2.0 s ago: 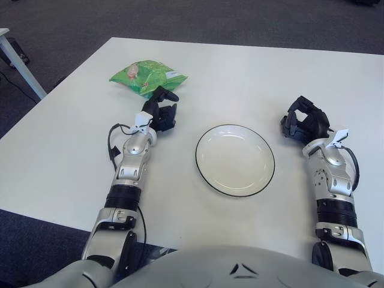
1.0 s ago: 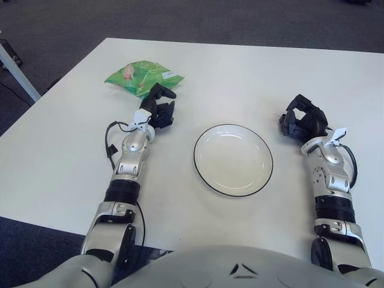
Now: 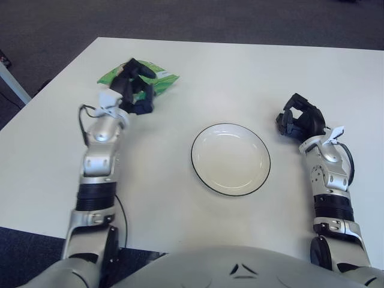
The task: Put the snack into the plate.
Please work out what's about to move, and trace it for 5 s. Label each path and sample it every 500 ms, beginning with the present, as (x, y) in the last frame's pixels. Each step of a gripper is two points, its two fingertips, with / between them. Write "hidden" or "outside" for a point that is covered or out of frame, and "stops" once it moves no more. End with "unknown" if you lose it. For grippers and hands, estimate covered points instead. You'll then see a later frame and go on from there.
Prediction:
left gripper: (152, 85)/(155, 76) (133, 52)/(135, 43) (132, 51)/(134, 42) (132, 50)/(133, 42) (131, 50)/(133, 41) (147, 57)/(145, 36) (171, 78)/(174, 38) (170, 93)/(185, 52) (162, 91)/(181, 50) (152, 90)/(173, 51) (141, 88)/(164, 53)

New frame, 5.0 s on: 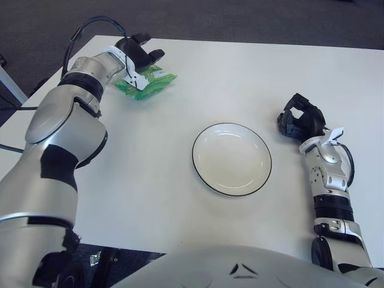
green snack bag: (140, 79) (137, 78) (136, 77) (130, 78) (145, 81) (160, 84) (170, 87) (173, 89) (173, 92) stops
left gripper: (141, 88)/(164, 53) (139, 94)/(155, 58) (149, 83)/(151, 59) (145, 79)/(142, 62) (155, 80)/(160, 64) (166, 81)/(177, 65) (172, 85)/(191, 69) (173, 96)/(200, 77) (171, 101)/(199, 81) (172, 97)/(191, 60) (172, 86)/(191, 48)

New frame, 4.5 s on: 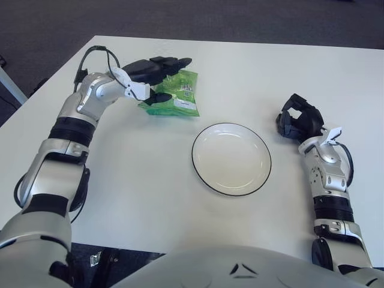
green snack bag: (171, 93) (171, 93) (171, 93) (171, 93) (172, 94) (176, 95) (179, 97) (182, 99) (183, 100) (184, 100) (181, 98)
left gripper: (172, 97)/(191, 60) (172, 86)/(191, 48) (173, 76)/(190, 37) (175, 90)/(190, 58) (178, 94)/(189, 68) (182, 94)/(193, 75) (184, 96)/(196, 78) (188, 102)/(201, 81) (190, 103)/(201, 83) (190, 103)/(201, 84) (187, 100)/(198, 83)

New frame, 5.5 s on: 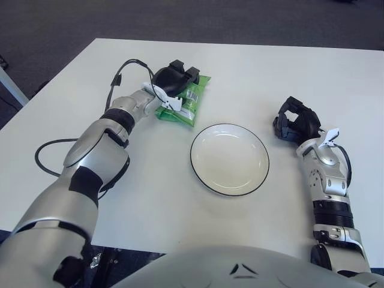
left gripper: (184, 100)/(197, 83) (182, 100)/(195, 84) (181, 96)/(192, 82) (181, 84)/(190, 71) (180, 81)/(189, 67) (181, 82)/(191, 68) (186, 85)/(189, 66) (191, 88)/(187, 64) (195, 92)/(185, 63) (197, 98)/(183, 68) (199, 104)/(180, 73)

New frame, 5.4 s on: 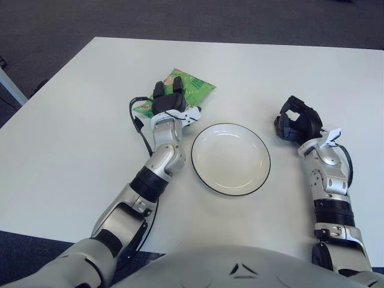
green snack bag: (175, 95) (170, 91) (165, 87) (165, 84) (167, 82) (168, 80) (171, 74) (173, 68) (177, 61) (183, 52) (194, 65)
left gripper: (200, 109)/(178, 77) (194, 106)/(172, 75) (188, 103)/(166, 73) (184, 99)/(168, 74) (181, 96)/(172, 76) (178, 93)/(176, 77) (177, 85)/(178, 72) (176, 77)/(180, 67) (176, 69)/(182, 61) (179, 61)/(187, 53) (184, 73)/(192, 64)

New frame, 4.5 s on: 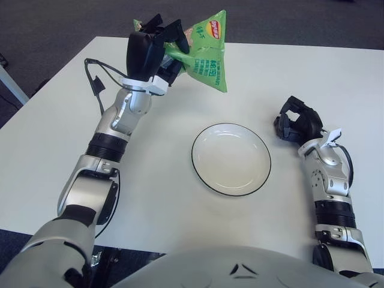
green snack bag: (183, 52) (194, 65) (199, 75) (203, 84) (223, 107) (229, 132) (225, 145) stops
left gripper: (179, 61)/(187, 53) (184, 73)/(192, 64) (191, 82)/(199, 73) (198, 92)/(206, 82) (213, 107)/(224, 99) (221, 119)/(234, 112) (225, 125)/(238, 121) (227, 128)/(241, 124) (227, 130)/(242, 126) (215, 135)/(243, 117) (191, 126)/(237, 86)

